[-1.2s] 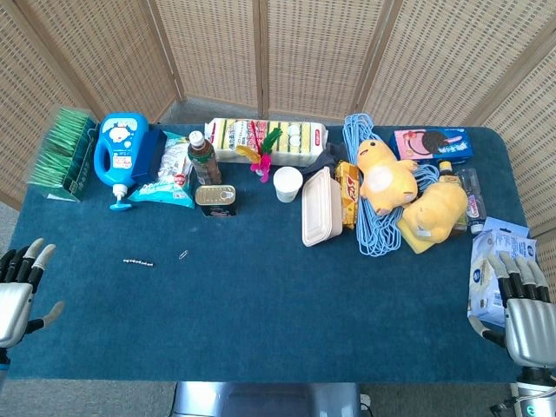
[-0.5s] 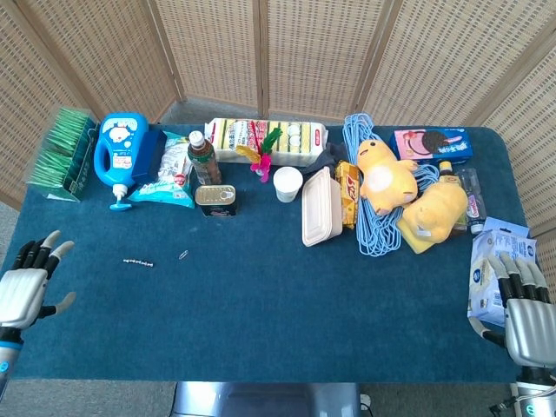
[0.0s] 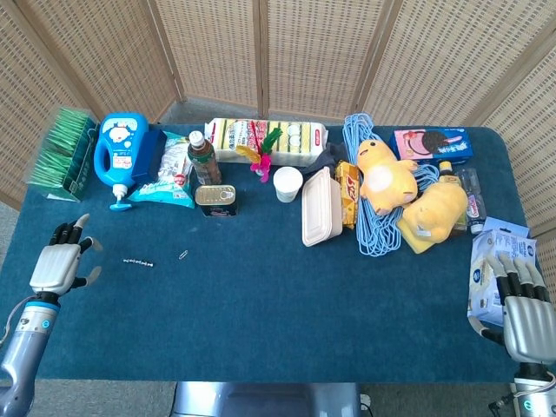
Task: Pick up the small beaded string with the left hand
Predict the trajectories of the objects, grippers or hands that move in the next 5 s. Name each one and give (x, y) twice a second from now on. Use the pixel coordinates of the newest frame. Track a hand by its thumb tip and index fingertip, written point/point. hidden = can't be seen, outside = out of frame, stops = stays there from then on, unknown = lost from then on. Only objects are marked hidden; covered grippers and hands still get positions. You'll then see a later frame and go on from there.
small silver beaded string: (138, 262) (138, 262) (138, 262) (138, 262) (138, 262) (138, 262) (138, 262) (137, 262) (138, 260) (144, 250) (154, 243)
left hand: (99, 268)/(101, 249) (110, 265)/(112, 249) (119, 265)/(120, 254) (122, 264)/(123, 254) (125, 264)/(126, 255) (126, 265)/(127, 256) (129, 265)/(129, 257) (128, 264)/(128, 258) (126, 259)/(126, 254) (132, 249)/(133, 244) (144, 242)/(146, 236)

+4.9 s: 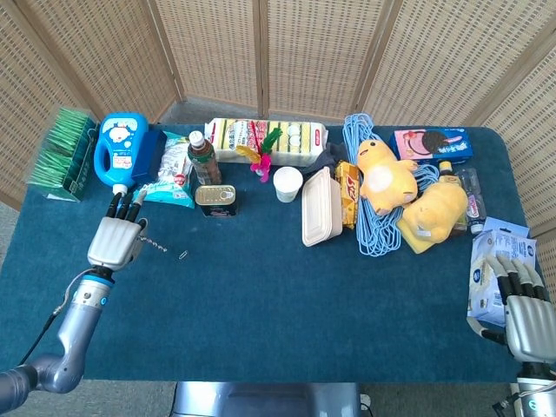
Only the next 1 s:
small silver beaded string: (152, 243) (163, 244) (164, 241)
left hand: (141, 242)/(142, 235) (156, 242)/(159, 237) (162, 243)/(165, 237)

